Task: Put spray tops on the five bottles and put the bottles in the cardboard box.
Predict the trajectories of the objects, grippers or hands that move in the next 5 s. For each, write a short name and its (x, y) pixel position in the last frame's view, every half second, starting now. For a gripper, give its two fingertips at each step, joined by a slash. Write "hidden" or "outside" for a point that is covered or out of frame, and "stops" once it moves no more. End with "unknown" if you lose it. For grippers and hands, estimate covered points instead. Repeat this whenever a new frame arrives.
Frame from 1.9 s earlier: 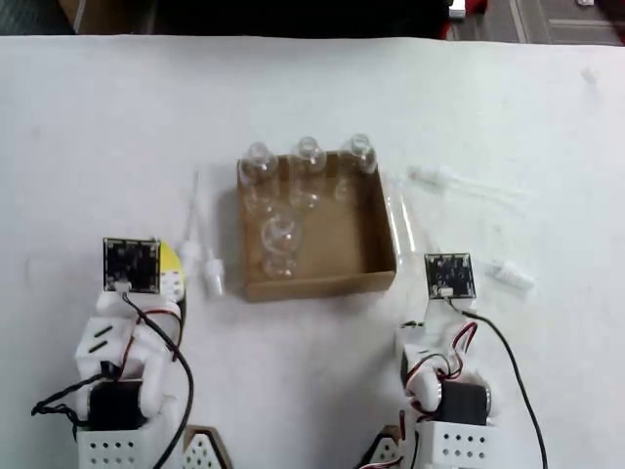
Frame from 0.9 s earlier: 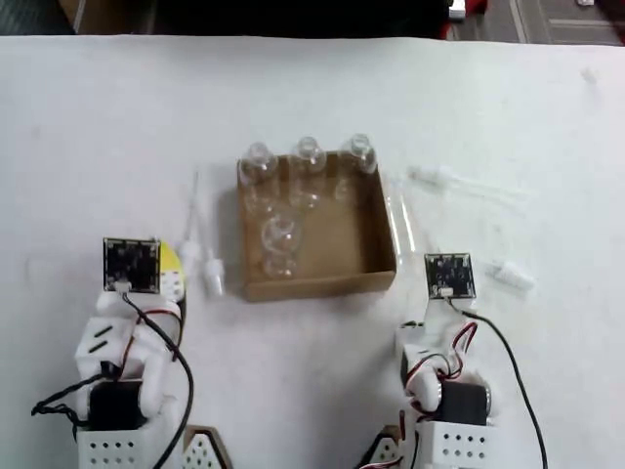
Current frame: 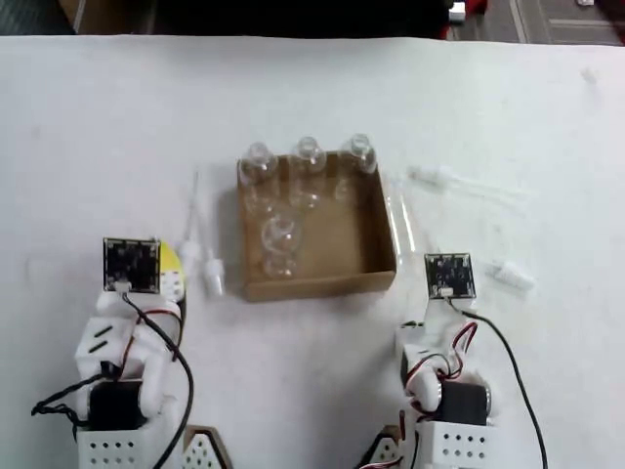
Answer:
left gripper: (162, 240)/(152, 240) (162, 240)/(152, 240) (163, 240)/(153, 240) (176, 247)/(162, 244) (183, 246)/(158, 242) (187, 252)/(161, 232) (186, 269)/(172, 233) (177, 281)/(177, 239) (173, 290)/(179, 242) (177, 283)/(180, 241) (180, 273)/(180, 240)

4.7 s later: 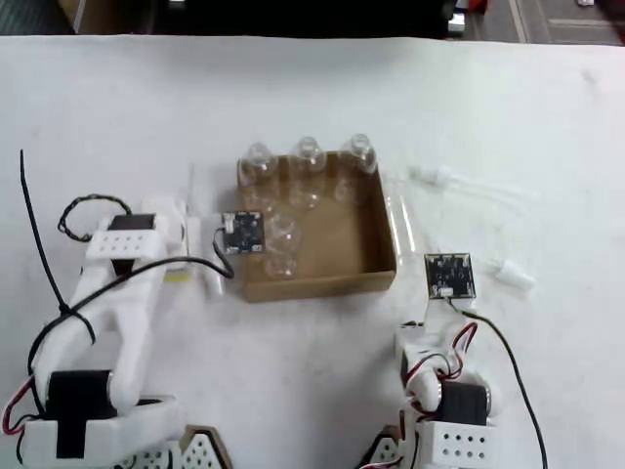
white spray top with tube: (188, 228) (188, 226) (188, 224) (187, 226) (185, 230) hidden (193, 109) (276, 77) (287, 77) (296, 77) (294, 87)
left gripper: (180, 277)/(180, 239) (180, 271)/(180, 240) (181, 266)/(181, 241) (178, 263)/(178, 241) (174, 262)/(173, 241) (204, 208)/(192, 196) (251, 112)/(232, 109) (319, 68)/(301, 75) (327, 68)/(310, 75) (336, 70)/(318, 76) (328, 77)/(312, 86)

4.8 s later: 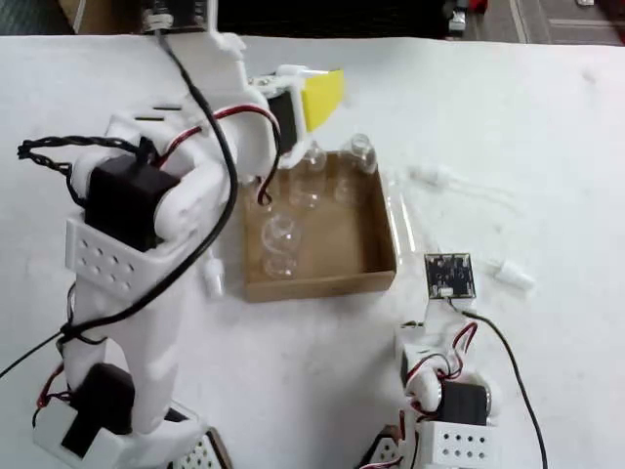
white spray top with tube: (301, 76) (285, 104) (271, 102) (262, 53) (269, 68) (275, 83) (282, 99) (281, 96) (279, 93) (286, 108) (307, 150)
left gripper: (342, 70)/(323, 76) (308, 86)/(294, 100) (280, 76)/(271, 96) (262, 25)/(259, 51) (270, 40)/(266, 65) (278, 55)/(272, 79) (286, 70)/(279, 94) (284, 65)/(278, 90) (282, 61)/(276, 86) (287, 59)/(276, 89) (302, 62)/(278, 105)

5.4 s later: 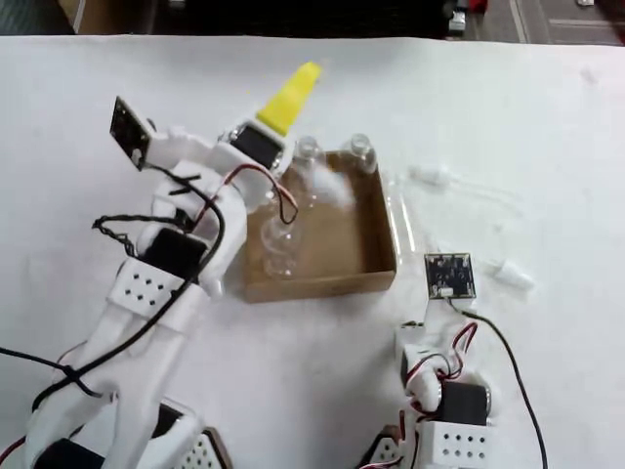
white spray top with tube: (323, 183) (337, 306) (341, 330) stops
clear plastic bottle: (271, 190) (292, 211) (296, 215) stops
left gripper: (314, 64)/(280, 117) (305, 62)/(272, 115) (251, 123)/(206, 162) (201, 186)/(143, 211) (208, 196)/(152, 220) (216, 206)/(160, 230) (221, 213)/(165, 235) (223, 214)/(164, 235) (212, 220)/(163, 233) (189, 226)/(162, 227) (187, 222)/(168, 220)

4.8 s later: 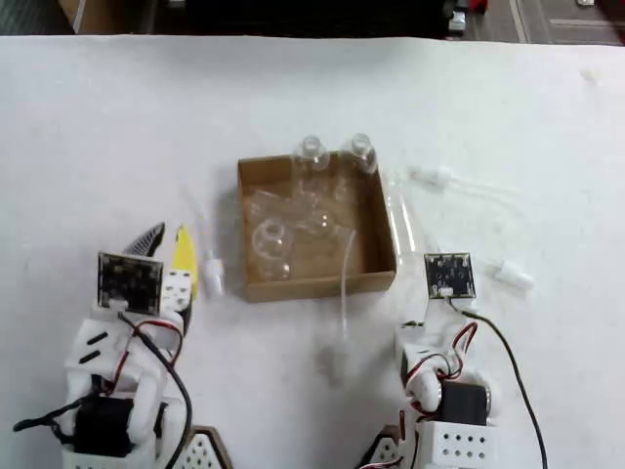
left gripper: (183, 225)/(163, 223) (192, 219)/(175, 216) stops
right gripper: (436, 311)/(445, 311) (436, 311)/(445, 311) (399, 285)/(418, 281) (374, 291)/(397, 283) (348, 296)/(375, 284) (341, 306)/(369, 294) (339, 318)/(366, 305) (351, 315)/(378, 304) (372, 303)/(398, 295) (352, 331)/(374, 317) (351, 336)/(370, 323)

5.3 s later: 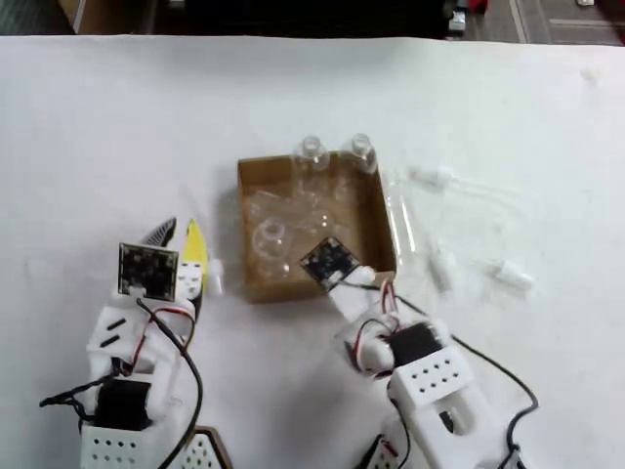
clear plastic bottle: (296, 215) (296, 215) (296, 215) (296, 215) (294, 211) (291, 205) (288, 199) (258, 201) (227, 202) (209, 203) hidden
left gripper: (192, 219)/(175, 216) (192, 219)/(175, 216) (192, 219)/(175, 216) (192, 219)/(175, 216) (192, 219)/(175, 216) (192, 219)/(175, 216) (192, 219)/(175, 216) (192, 208)/(160, 204) (192, 198)/(145, 191) (188, 191)/(135, 185) (182, 190)/(133, 187)
right gripper: (353, 335)/(370, 323) (418, 286)/(436, 280) (386, 269)/(405, 257) (355, 251)/(375, 233) (333, 240)/(353, 219) (320, 233)/(338, 211) (306, 227)/(323, 202) (282, 231)/(298, 202) (259, 235)/(272, 201) (245, 247)/(257, 209) (245, 267)/(257, 227)

